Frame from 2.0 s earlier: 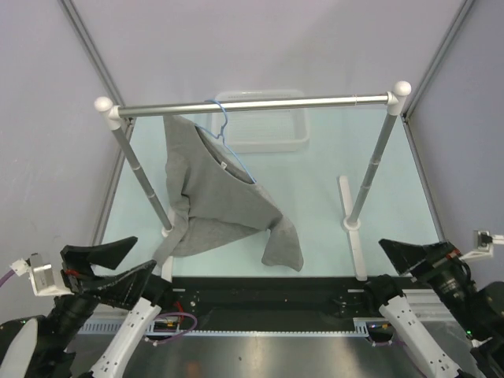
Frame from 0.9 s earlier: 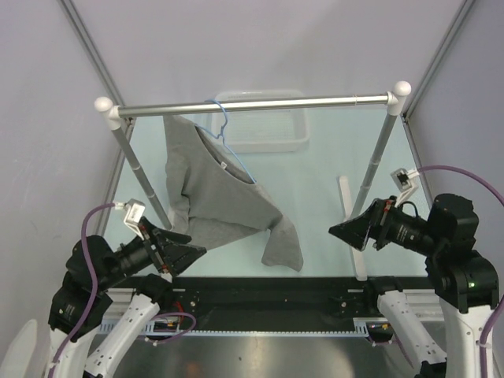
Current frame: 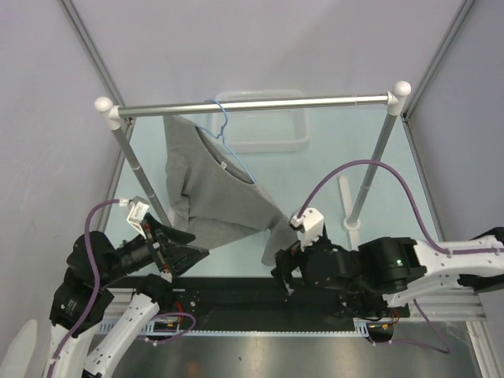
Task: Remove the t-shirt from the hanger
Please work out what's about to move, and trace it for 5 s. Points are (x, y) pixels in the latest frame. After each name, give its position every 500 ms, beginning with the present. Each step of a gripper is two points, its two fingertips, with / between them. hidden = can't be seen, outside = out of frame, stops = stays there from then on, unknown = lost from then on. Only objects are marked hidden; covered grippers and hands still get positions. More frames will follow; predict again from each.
robot's left gripper: (195, 236)/(208, 249) (179, 233)/(197, 246) (179, 240)/(195, 256) (183, 248)/(195, 266) (190, 241)/(203, 256) (204, 197)/(217, 207) (235, 161)/(252, 158) (229, 166)/(251, 161) (212, 157)/(227, 153) (215, 159)/(224, 158) (221, 154)/(221, 154)
robot's right gripper: (273, 269)/(299, 249) (248, 216)/(280, 193) (219, 179)/(242, 163) (210, 163)/(230, 150) (238, 161)/(258, 151) (258, 188)/(284, 174) (263, 199)/(289, 185) (255, 211)/(265, 204) (225, 230)/(235, 219) (212, 236)/(228, 219) (250, 221)/(269, 202)

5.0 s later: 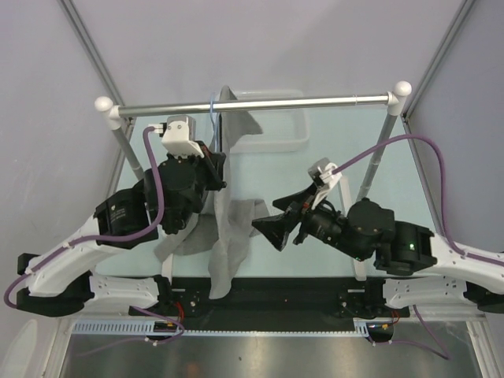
grey t-shirt: (220, 200) (220, 203) (235, 214) (249, 231) (244, 223) (241, 208) (241, 203) (242, 202) (243, 202) (245, 202) (249, 201)
blue wire hanger: (217, 155) (211, 153) (224, 187) (249, 210) (245, 186) (244, 162) (241, 152) (239, 145) (239, 142) (242, 138) (235, 173)
robot's left gripper: (221, 153)/(221, 153) (216, 152)/(216, 152) (224, 196)/(225, 196) (251, 208)/(251, 208) (248, 176)/(248, 176) (247, 147)/(247, 147) (241, 139)/(241, 139) (230, 128)/(230, 128) (235, 124)/(235, 124) (244, 123)/(244, 123) (235, 162)/(235, 162)
robot's right gripper: (253, 220)/(273, 202) (263, 218)/(284, 201) (273, 219)/(296, 203) (274, 226)/(297, 211) (267, 233)/(291, 217) (244, 245)/(264, 225) (257, 244)/(264, 238) (271, 250)/(271, 250) (279, 258)/(279, 258) (282, 258)/(282, 258) (273, 220)/(287, 217)

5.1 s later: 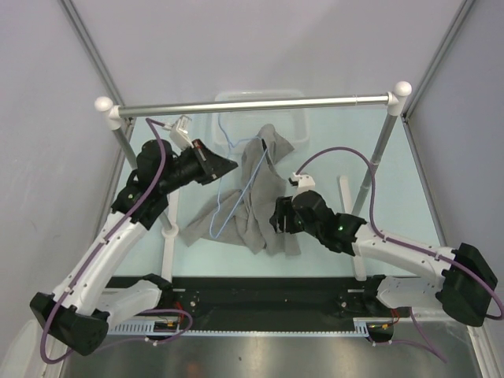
grey t-shirt: (250, 201) (253, 211) (255, 214) (255, 215) (255, 215) (255, 216) (255, 219) (245, 226) (226, 209) (224, 157) (233, 108)
blue wire hanger: (234, 177) (220, 207) (197, 238) (182, 243) (162, 243) (162, 244) (163, 244) (164, 243) (162, 241) (162, 244) (163, 246)
robot's left gripper: (235, 164)/(235, 164) (225, 195)/(225, 195) (202, 234)/(202, 234) (182, 235)/(182, 235) (156, 236)/(156, 236) (160, 239)/(160, 239) (162, 236)/(162, 236) (163, 234)/(163, 234) (161, 233)/(161, 233) (159, 238)/(159, 238) (160, 241)/(160, 241)
robot's right gripper: (271, 220)/(288, 216) (271, 222)/(293, 216) (266, 221)/(291, 213) (249, 202)/(274, 195) (231, 198)/(255, 190) (242, 214)/(264, 205) (251, 211)/(252, 210) (237, 207)/(237, 207) (217, 199)/(217, 199) (219, 143)/(219, 143) (228, 95)/(228, 95)

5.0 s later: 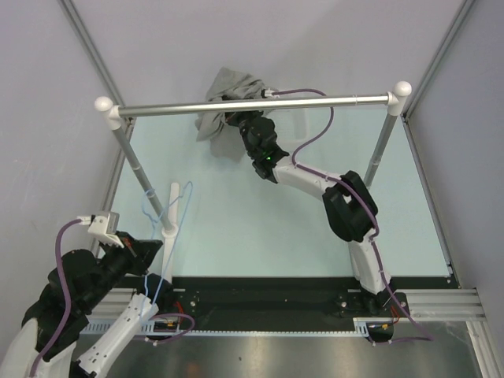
grey t-shirt: (232, 110) (249, 88) (263, 109) (261, 123) (266, 125) stops
blue wire hanger: (163, 246) (162, 246) (163, 245) (166, 242) (179, 235) (192, 227) (199, 227) (197, 246) (170, 235) (165, 202) (180, 182)
robot's left gripper: (160, 241)/(160, 241) (159, 240)/(159, 240) (160, 239)/(160, 239) (163, 236)/(163, 236) (175, 229)/(176, 230) (190, 220)/(190, 220) (200, 216)/(200, 216) (199, 232)/(199, 232) (163, 234)/(163, 234) (161, 186)/(161, 186) (178, 155)/(178, 155)
robot's right gripper: (227, 96)/(228, 97) (240, 71)/(240, 71) (249, 104)/(250, 104) (257, 111)/(257, 111) (261, 114)/(277, 114) (256, 122)/(281, 121) (230, 199)/(256, 188) (266, 234)/(292, 223) (281, 229)/(303, 222) (293, 221)/(315, 216) (297, 220)/(319, 216)

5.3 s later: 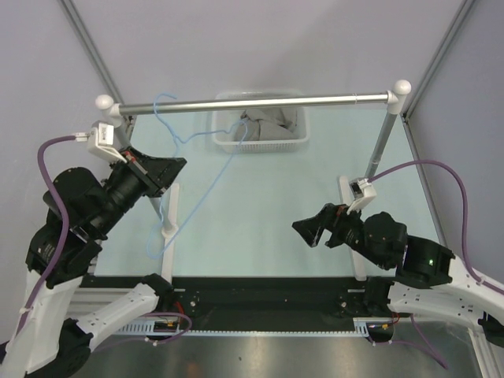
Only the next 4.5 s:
blue wire hanger: (187, 172) (209, 169) (248, 165) (228, 153) (234, 156) (240, 159) (244, 159) (241, 162) (242, 163) (235, 166)
robot's left gripper: (184, 159)/(184, 159) (211, 161)/(211, 161) (248, 160)/(248, 160) (244, 171)/(252, 172) (225, 173)/(246, 178) (177, 190)/(195, 201) (226, 238)/(237, 256) (242, 249)/(246, 266) (241, 248)/(241, 264) (242, 252)/(245, 266)
robot's right gripper: (294, 223)/(316, 218) (292, 224)/(314, 221) (294, 225)/(316, 222) (295, 226)/(317, 223) (293, 226)/(316, 223) (298, 225)/(322, 223) (292, 238)/(312, 236) (283, 236)/(292, 235) (280, 234)/(290, 240) (283, 231)/(292, 239)

